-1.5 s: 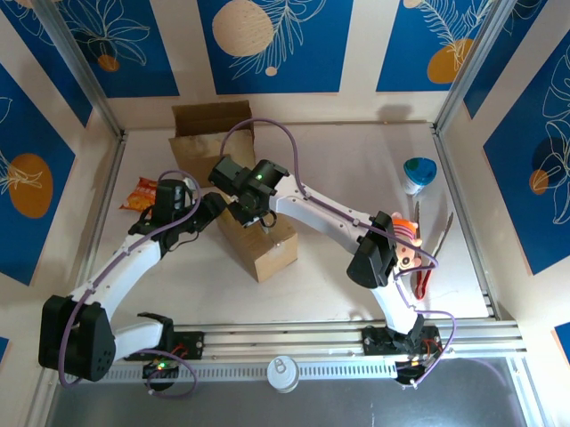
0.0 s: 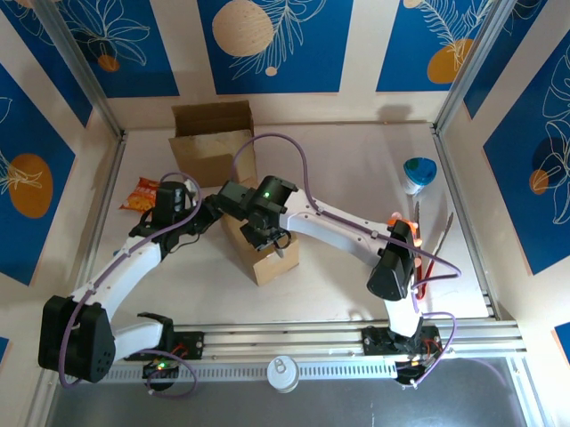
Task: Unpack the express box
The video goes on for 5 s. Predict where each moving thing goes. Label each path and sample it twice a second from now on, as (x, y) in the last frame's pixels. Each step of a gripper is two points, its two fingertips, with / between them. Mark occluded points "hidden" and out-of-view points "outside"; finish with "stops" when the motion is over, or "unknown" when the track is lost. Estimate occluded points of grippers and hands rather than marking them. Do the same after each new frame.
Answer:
red utility knife: (270, 239) (278, 252) (285, 262) (301, 269) (326, 273) (324, 269) (309, 253) (308, 231) (314, 219) (320, 222) (325, 226)
robot's left gripper: (216, 215)/(226, 205) (216, 215)/(226, 206) (216, 215)/(225, 206) (216, 216)/(225, 206) (214, 216)/(226, 205) (197, 177)/(206, 172) (200, 185)/(206, 183) (203, 196)/(209, 194) (201, 205)/(209, 202) (183, 216)/(200, 210) (194, 194)/(219, 187)
robot's right gripper: (267, 238)/(271, 235) (275, 249)/(280, 246) (284, 262)/(289, 259) (296, 271)/(301, 268) (319, 278)/(324, 275) (327, 265)/(332, 264) (303, 254)/(308, 254) (307, 226)/(312, 226) (310, 217)/(314, 217) (313, 217)/(317, 217) (323, 225)/(328, 225)

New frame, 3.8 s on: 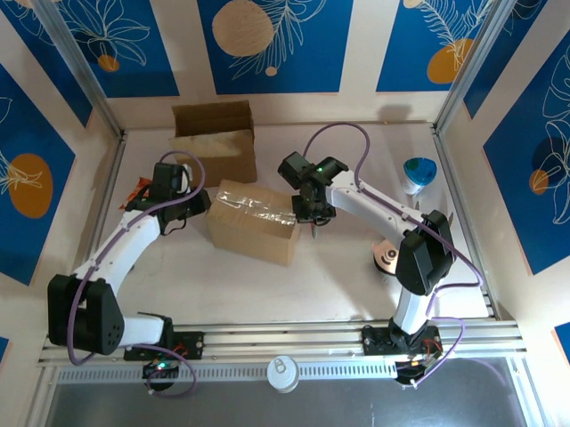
red utility knife: (312, 218) (317, 221) (323, 224) (327, 228) (322, 232) (319, 236) stops
robot's left gripper: (200, 203)/(208, 201) (197, 211)/(209, 207) (181, 203)/(205, 195) (207, 198)/(231, 192) (218, 202)/(241, 199) stops
robot's right gripper: (309, 218)/(313, 218) (313, 214)/(317, 214) (318, 222)/(323, 222) (323, 230)/(327, 230) (318, 234)/(323, 235) (314, 239)/(318, 239) (318, 239)/(322, 239) (315, 238)/(319, 239) stops

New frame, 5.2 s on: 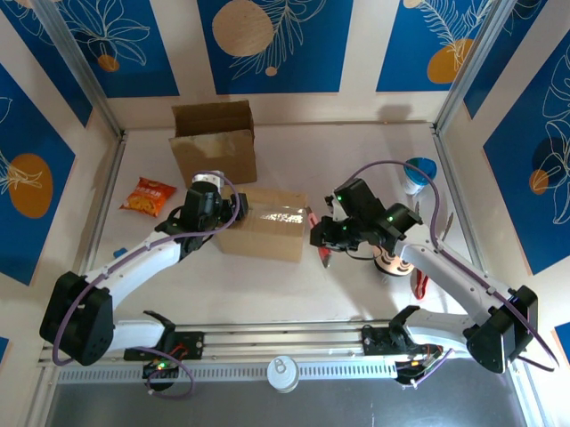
taped cardboard box: (261, 224) (261, 224) (261, 224) (261, 223) (259, 224) (259, 226) (261, 228) (256, 231) stops
red utility knife: (318, 238) (320, 249) (322, 260) (322, 269) (315, 264) (309, 254) (302, 220) (278, 196) (306, 189) (325, 223) (318, 241)
robot's left gripper: (218, 201)/(242, 199) (217, 201)/(242, 199) (217, 201)/(242, 199) (213, 195)/(242, 195) (220, 164)/(242, 167) (218, 177)/(239, 181) (201, 208)/(224, 211) (203, 238)/(226, 240) (198, 243)/(224, 244) (163, 201)/(187, 197) (181, 217)/(203, 213)
robot's right gripper: (312, 241)/(316, 242) (308, 253)/(312, 254) (308, 267)/(313, 268) (322, 271)/(326, 272) (312, 272)/(317, 272) (310, 252)/(315, 252) (302, 215)/(306, 216) (270, 196)/(274, 195) (287, 188)/(291, 188) (329, 233)/(334, 232) (308, 237)/(313, 237)

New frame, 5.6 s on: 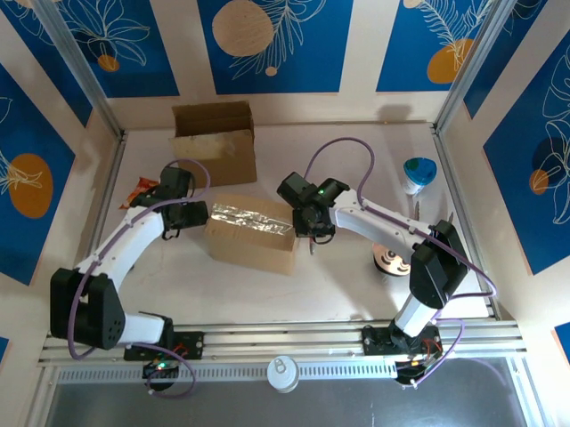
red utility knife: (310, 230) (307, 232) (309, 226) (309, 226) (310, 225) (315, 229) (313, 239) (312, 239) (310, 239) (308, 239) (305, 245)
robot's left gripper: (173, 221)/(201, 216) (155, 210)/(186, 202) (195, 198)/(224, 195) (210, 210)/(239, 212) stops
robot's right gripper: (309, 230)/(313, 230) (305, 231)/(310, 231) (307, 225)/(312, 225) (306, 225)/(310, 225) (305, 225)/(310, 225) (314, 229)/(318, 230) (306, 243)/(309, 244) (304, 243)/(308, 244) (303, 243)/(307, 244) (301, 244)/(305, 245) (296, 251)/(300, 252)

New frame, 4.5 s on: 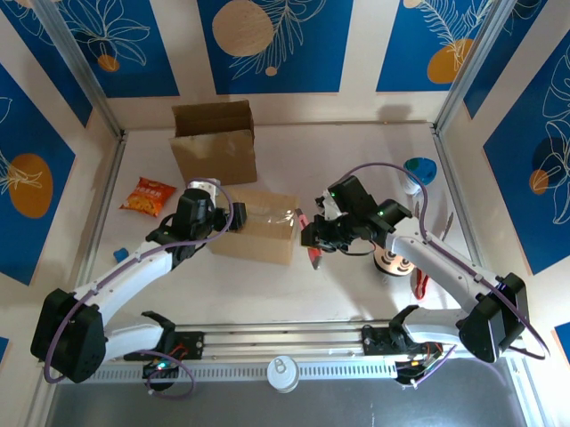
red utility knife: (308, 239) (305, 245) (303, 254) (303, 261) (316, 251) (336, 225) (339, 217) (341, 216) (337, 217) stops
robot's left gripper: (211, 208)/(240, 208) (211, 208)/(240, 208) (211, 208)/(241, 208) (211, 208)/(241, 208) (211, 208)/(241, 208) (208, 204)/(239, 205) (204, 196)/(236, 199) (197, 196)/(230, 200) (192, 209)/(226, 212) (205, 257)/(211, 256) (210, 239)/(215, 238)
robot's right gripper: (301, 244)/(305, 245) (296, 251)/(300, 252) (294, 260)/(298, 262) (295, 267)/(298, 268) (302, 267)/(306, 268) (331, 226)/(334, 228) (331, 218)/(334, 220) (332, 219)/(335, 222) (330, 216)/(337, 223) (318, 205)/(341, 217) (270, 184)/(295, 190)

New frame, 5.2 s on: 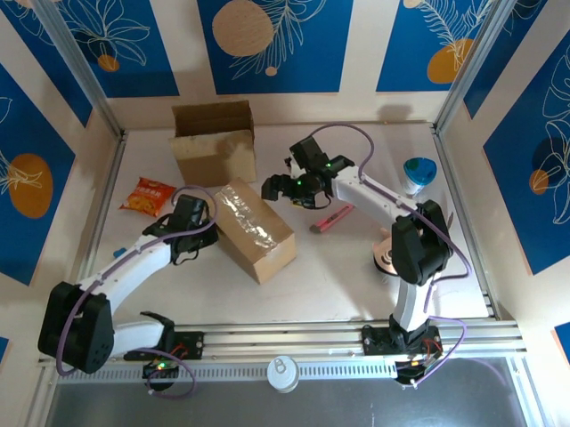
taped cardboard box: (252, 230) (250, 234) (248, 238) (248, 238) (249, 237) (250, 235) (252, 233) (257, 229) (258, 222) (256, 218) (257, 214)
robot's left gripper: (207, 236)/(213, 234) (198, 241)/(210, 236) (182, 244)/(211, 233) (208, 225)/(234, 212) (214, 225)/(231, 215) (215, 223)/(231, 214) (216, 223)/(232, 213) (219, 226)/(235, 216) (221, 228)/(237, 218) stops
robot's right gripper: (265, 198)/(290, 203) (267, 208)/(292, 214) (265, 201)/(289, 205) (268, 202)/(293, 206) (268, 203)/(294, 207) (254, 215)/(284, 203) (251, 229)/(279, 212) (262, 218)/(286, 202) (266, 206)/(281, 194) (268, 191)/(277, 184) (275, 167)/(280, 163)

